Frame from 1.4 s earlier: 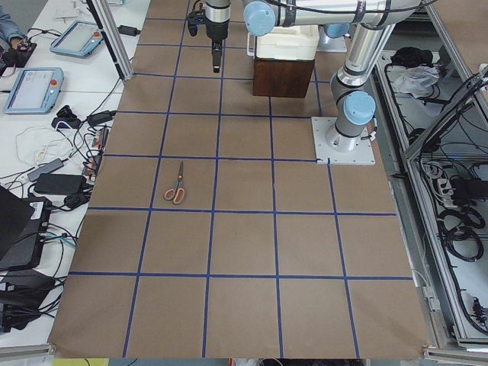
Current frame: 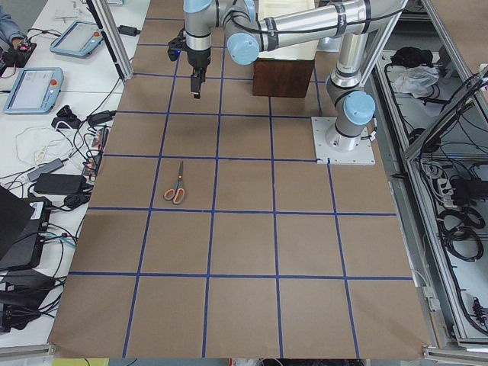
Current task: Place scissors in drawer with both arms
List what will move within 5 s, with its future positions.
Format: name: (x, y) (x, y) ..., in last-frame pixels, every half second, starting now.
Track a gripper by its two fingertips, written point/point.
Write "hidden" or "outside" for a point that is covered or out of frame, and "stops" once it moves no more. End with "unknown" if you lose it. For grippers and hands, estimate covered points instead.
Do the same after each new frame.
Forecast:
robot's left gripper: (197, 98)/(202, 83) (187, 114)/(197, 99) (184, 121)/(200, 108) (176, 147)/(198, 141) (171, 167)/(192, 170) (166, 173)/(183, 179) (169, 178)/(188, 181) (170, 180)/(190, 181) stops
robot's right gripper: outside (219, 8)/(236, 2) (221, 24)/(238, 19) (224, 37)/(241, 32) (227, 45)/(243, 39) (231, 47)/(247, 40) (234, 47)/(250, 41) (236, 49)/(252, 42) stops

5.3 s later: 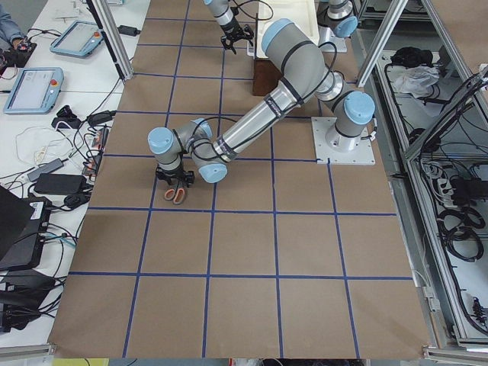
orange-handled scissors: (177, 188) (176, 188) (176, 188) (175, 187) (174, 182) (174, 178) (174, 172) (174, 168) (174, 166) (175, 157) (177, 146)
wooden drawer with white handle: (271, 49) (270, 49) (269, 49) (264, 49) (260, 49) (255, 49) (252, 49) (248, 49) (244, 49) (241, 49) (238, 49)
robot's left gripper: (171, 183)/(188, 185) (174, 184)/(186, 186) (176, 185)/(184, 186) (175, 183)/(181, 184) (174, 175)/(177, 176) (175, 174)/(178, 175) (175, 167)/(178, 168) (175, 165)/(178, 165) (175, 165)/(178, 165) (175, 162)/(178, 163) (179, 141)/(182, 141)
robot's right gripper: (237, 53)/(253, 46) (237, 54)/(253, 47) (234, 56)/(250, 49) (229, 56)/(245, 49) (223, 54)/(239, 48) (219, 53)/(235, 46) (214, 53)/(231, 47) (212, 52)/(228, 46) (208, 51)/(224, 44) (205, 51)/(221, 45) (201, 52)/(218, 45)

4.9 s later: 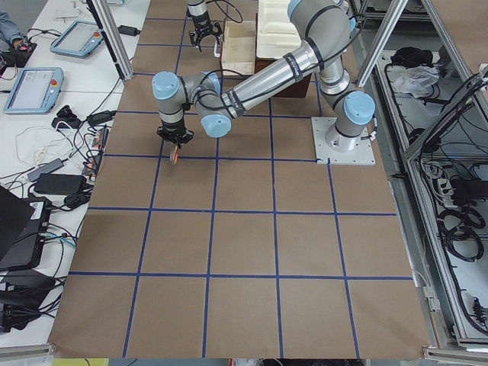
orange-handled scissors: (175, 150) (181, 134) (186, 118) (187, 112) (193, 99) (208, 73) (223, 47) (234, 29) (235, 28) (234, 33) (236, 40)
robot's left gripper: (177, 147)/(180, 147) (183, 126)/(186, 126) (186, 116)/(190, 116) (187, 112)/(190, 112) (187, 102)/(191, 102) (196, 71)/(199, 70) (214, 41)/(217, 41) (231, 27)/(233, 27) (231, 27)/(234, 27) (232, 32)/(235, 32) (235, 36)/(238, 36)
robot's right gripper: (202, 52)/(218, 45) (200, 52)/(216, 45) (197, 52)/(214, 45) (196, 48)/(213, 42) (197, 24)/(212, 17) outside outside outside outside outside outside

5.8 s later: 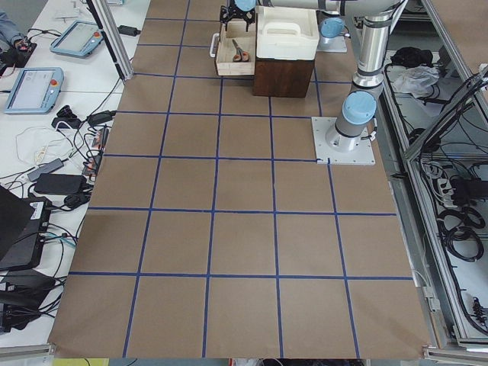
robot's left gripper: (227, 31)/(246, 31) (228, 27)/(248, 26) (220, 51)/(240, 43) (222, 69)/(233, 52) (226, 70)/(230, 54) (230, 55)/(231, 40) (233, 50)/(234, 35) stops

